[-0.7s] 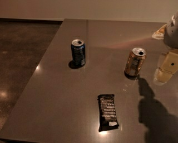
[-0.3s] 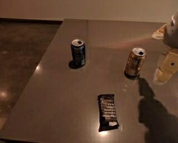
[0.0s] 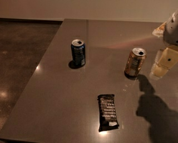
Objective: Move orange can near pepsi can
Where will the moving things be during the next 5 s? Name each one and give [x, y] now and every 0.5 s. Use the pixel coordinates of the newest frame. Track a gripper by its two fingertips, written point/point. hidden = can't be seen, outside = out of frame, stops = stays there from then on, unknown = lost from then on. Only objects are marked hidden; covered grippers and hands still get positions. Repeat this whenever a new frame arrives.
orange can: [135, 62] [135, 62] [135, 62] [135, 62] [135, 62] [135, 62] [132, 57] [122, 52] [111, 51] [102, 52] [96, 54]
robot gripper: [153, 78]/[153, 34] [145, 72]/[151, 33] [140, 71]/[147, 35] [136, 72]/[143, 39] [132, 72]/[140, 42] [130, 66]/[134, 48] [125, 59]/[128, 45] [115, 53]/[118, 40] [105, 52]/[106, 39] [95, 53]/[97, 40] [90, 55]/[91, 42]

